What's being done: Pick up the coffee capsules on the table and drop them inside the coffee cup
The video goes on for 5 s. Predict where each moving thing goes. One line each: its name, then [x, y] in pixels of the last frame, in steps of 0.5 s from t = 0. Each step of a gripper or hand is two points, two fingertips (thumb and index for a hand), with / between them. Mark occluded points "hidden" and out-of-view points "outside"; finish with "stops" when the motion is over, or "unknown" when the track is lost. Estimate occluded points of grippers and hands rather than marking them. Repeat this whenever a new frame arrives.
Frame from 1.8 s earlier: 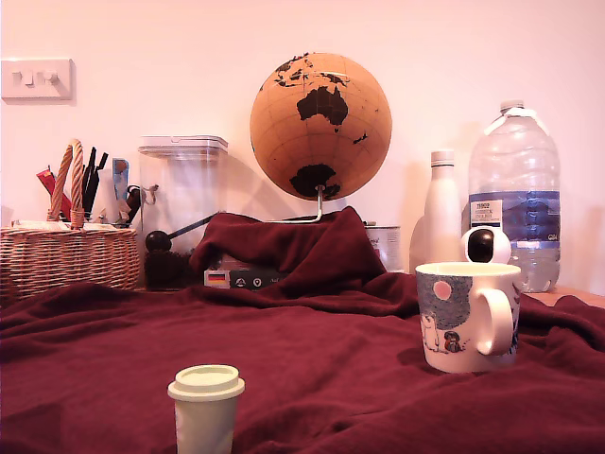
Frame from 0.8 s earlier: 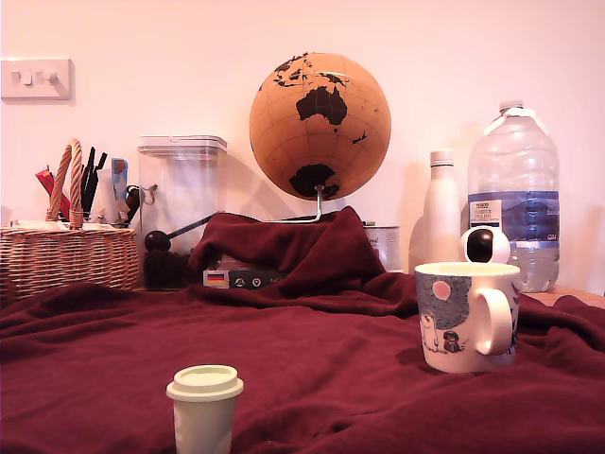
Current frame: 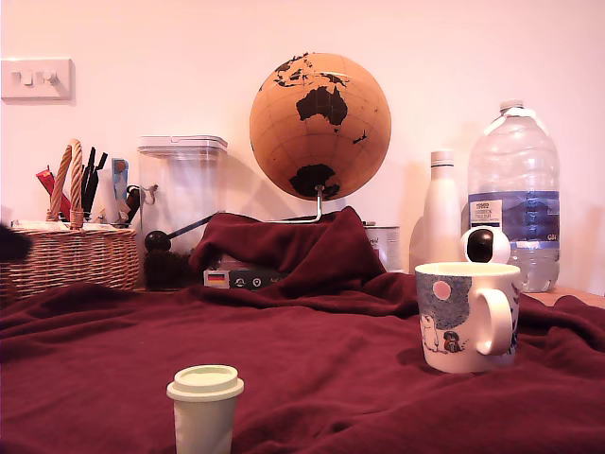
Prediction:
gripper: [27, 251]/[27, 251] [31, 341]/[31, 341] [33, 358]/[33, 358] [54, 315]/[66, 311] [70, 267]/[98, 259] [72, 297]/[100, 302] [99, 352]/[135, 374] [103, 402]/[143, 434] [119, 421]/outside [142, 393]/[194, 418] [152, 382]/[206, 403]

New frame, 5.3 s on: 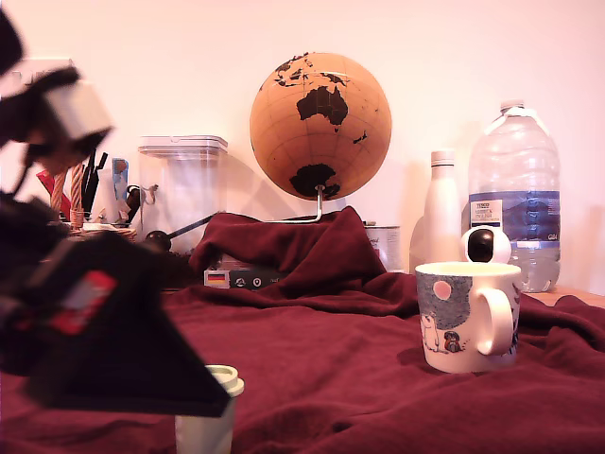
pale green coffee capsule: [205, 413] [205, 413] [220, 401] [235, 388] [238, 386] [238, 386] [238, 386] [238, 386] [241, 388] [248, 389] [254, 352]
gripper: [161, 385]/[225, 396] [168, 412]/[237, 426] [195, 414]/[233, 421] [208, 418]/[225, 421] [207, 388]/[251, 386] [187, 352]/[263, 331] [185, 360]/[263, 337] [226, 374]/[293, 358] [226, 399]/[282, 387] [244, 397]/[281, 389] [246, 388]/[282, 381]

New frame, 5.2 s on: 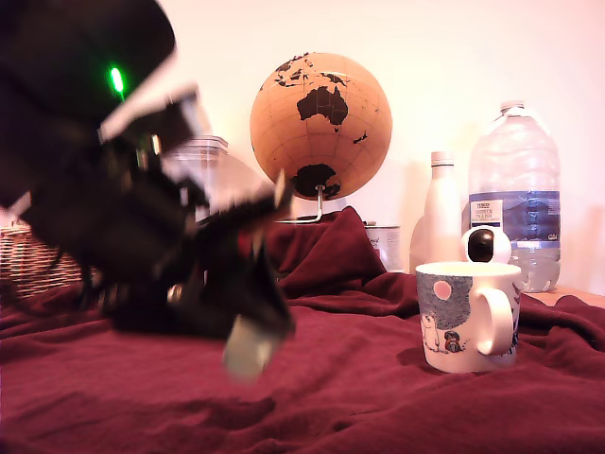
pale green coffee capsule: [256, 338] [278, 278] [297, 236] [314, 201] [337, 159] [386, 184] [435, 208] [475, 231] [480, 245] hidden hidden
gripper: [255, 344]/[289, 334] [274, 274]/[303, 270] [309, 219]/[335, 219] [316, 198]/[342, 198] [342, 144]/[368, 139] [396, 125]/[424, 118] [457, 170]/[486, 165] [487, 229]/[516, 226] [491, 244]/[519, 241] [491, 243]/[519, 241] [477, 250]/[532, 245]

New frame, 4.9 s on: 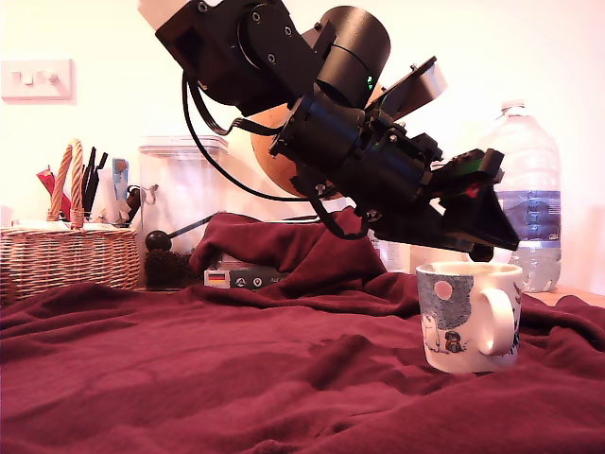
blue coffee capsule: hidden hidden hidden hidden hidden [337, 374] [298, 395] [258, 404] [244, 411] stops
human hand: outside outside outside outside outside [325, 391]/[353, 376] [294, 431]/[346, 424] outside outside outside outside
gripper: [481, 250]/[527, 246] [468, 255]/[528, 250] [461, 203]/[489, 194] [406, 203]/[406, 202] [350, 220]/[350, 220] [244, 286]/[244, 286] [162, 281]/[162, 281] [132, 280]/[133, 279] [141, 231]/[141, 231] [130, 211]/[131, 211] [146, 202]/[146, 202]

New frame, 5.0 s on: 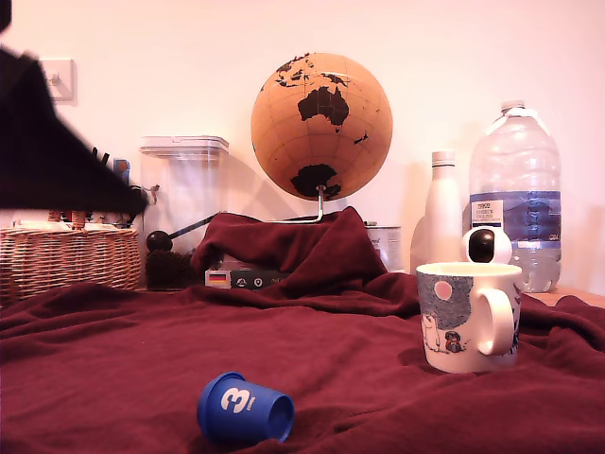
gripper: [146, 202]/[146, 202] [147, 237]/[147, 237] [143, 242]/[153, 227] [146, 254]/[181, 209] [152, 243]/[200, 217] [172, 204]/[226, 175] [208, 275]/[268, 263] [201, 342]/[266, 333] [191, 372]/[262, 366] [207, 394]/[279, 392] [215, 388]/[287, 384]

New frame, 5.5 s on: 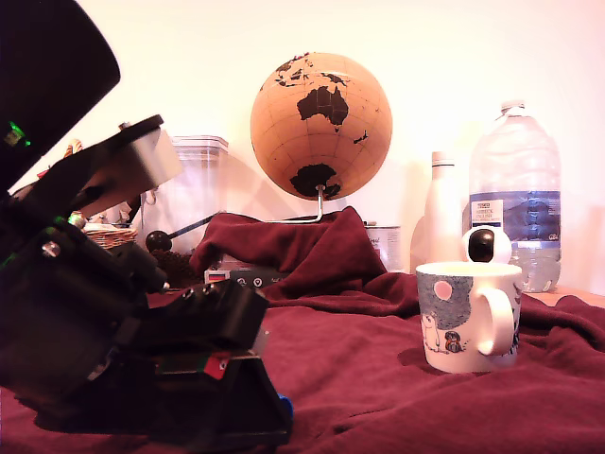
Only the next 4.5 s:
blue coffee capsule: [244, 411] [245, 409] [247, 408] [258, 361] [281, 251] [303, 171] [302, 147] [315, 128] [386, 138] [441, 170]
gripper: [212, 423]/[284, 425] [216, 423]/[278, 425] [222, 421]/[273, 422] [239, 379]/[288, 377] [260, 260]/[304, 255] [285, 183]/[327, 174] [294, 163]/[335, 151] [302, 147]/[339, 133] [382, 154]/[422, 143] [431, 190]/[469, 181]

